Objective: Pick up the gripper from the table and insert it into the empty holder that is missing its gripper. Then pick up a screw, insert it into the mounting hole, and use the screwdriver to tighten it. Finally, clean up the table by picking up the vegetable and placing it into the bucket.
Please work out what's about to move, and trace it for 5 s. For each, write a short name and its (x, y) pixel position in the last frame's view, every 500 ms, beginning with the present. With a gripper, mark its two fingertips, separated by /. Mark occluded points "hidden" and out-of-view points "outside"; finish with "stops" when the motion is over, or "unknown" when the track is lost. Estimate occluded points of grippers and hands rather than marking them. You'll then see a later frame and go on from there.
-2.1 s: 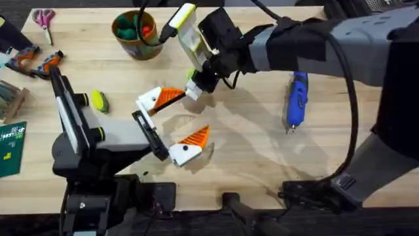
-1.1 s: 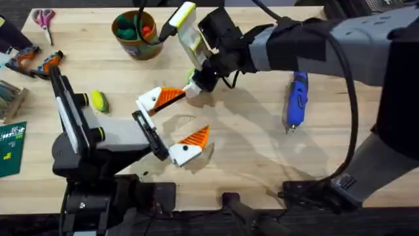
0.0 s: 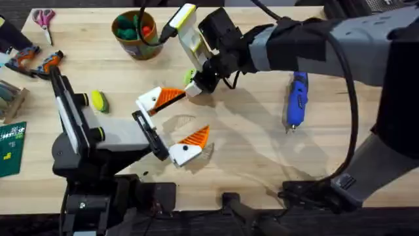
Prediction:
green ring with holes: (197, 79) (198, 88) stops
right gripper: (192, 88)/(194, 85) (192, 87)/(195, 84) (192, 86)/(195, 83) (192, 83)/(194, 80) (196, 63)/(198, 60) (195, 52)/(197, 49) (171, 76)/(173, 73) (153, 91)/(155, 88) (148, 105)/(150, 102) (149, 103)/(151, 100) (151, 102)/(153, 99)

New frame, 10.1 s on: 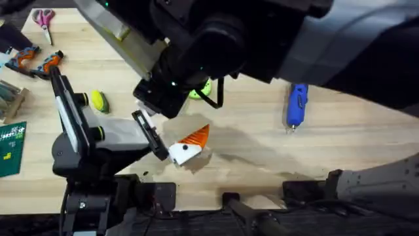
right gripper: (150, 100)/(152, 98) (150, 100)/(152, 98) (150, 103)/(154, 96) (149, 107)/(156, 93) (149, 110)/(158, 90) (145, 113)/(172, 85) (156, 97)/(193, 77) (180, 77)/(224, 64) (220, 80)/(262, 76) (260, 82)/(299, 87) (301, 85)/(337, 98)

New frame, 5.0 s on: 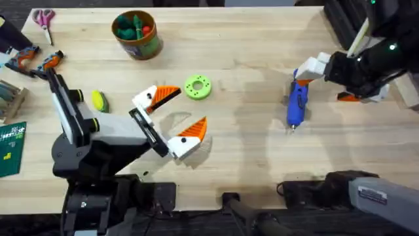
blue electric screwdriver: (298, 99) (298, 99) (298, 99) (298, 99) (299, 99) (304, 93) (305, 66) (269, 29) (213, 27) (165, 40) (148, 45)
small black screw: (149, 96) (153, 101) (160, 110) stops
left gripper: (181, 89)/(206, 116) (184, 93)/(202, 111) (191, 100)/(192, 102) stops
right gripper: (301, 85)/(337, 98) (299, 83)/(334, 95) (296, 82)/(330, 93) (287, 85)/(316, 92) (286, 91)/(312, 97) (296, 85)/(315, 91) (296, 52)/(312, 58) (259, 12)/(271, 13) (197, 8)/(207, 1) (140, 22)/(150, 4) (127, 42)/(141, 11)

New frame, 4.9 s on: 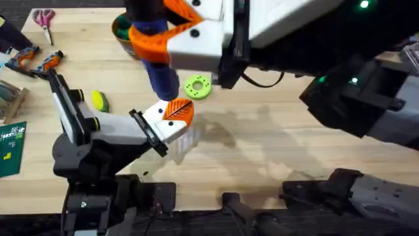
blue electric screwdriver: (153, 43) (129, 53) (126, 50) (124, 47) (126, 49) (125, 51) (151, 39) (177, 28) (202, 16) (233, 30) (251, 37)
right gripper: (130, 35)/(145, 7) (116, 69)/(124, 28) (112, 63)/(121, 25) (109, 59)/(119, 20) (110, 61)/(120, 23) (109, 62)/(118, 26) (131, 43)/(141, 17) (154, 25)/(163, 9) (176, 6)/(185, 0) (213, 35)/(218, 21) (236, 44)/(239, 29)

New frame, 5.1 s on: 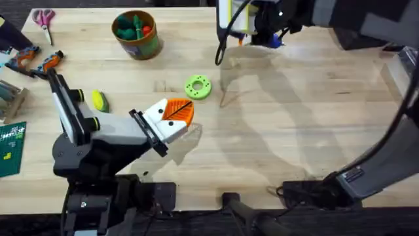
blue electric screwdriver: (254, 38) (255, 46) (256, 52) stops
small black screw: (160, 111) (160, 111) (160, 111) (160, 111) (156, 106) (144, 96) (103, 102) hidden hidden hidden hidden
left gripper: (191, 100)/(192, 102) (191, 100)/(192, 102) (191, 100)/(192, 102) (191, 100)/(192, 102) (186, 96)/(195, 103) (174, 86)/(200, 108) (138, 90)/(174, 94) (105, 95)/(141, 93) (86, 94)/(127, 84) (70, 99)/(109, 85) (80, 109)/(111, 94)
right gripper: (240, 45)/(243, 30) (244, 54)/(245, 38) (246, 63)/(248, 41) (244, 71)/(254, 34) (241, 66)/(266, 38) (246, 50)/(282, 39) (255, 41)/(292, 33) (307, 18)/(353, 14) stops

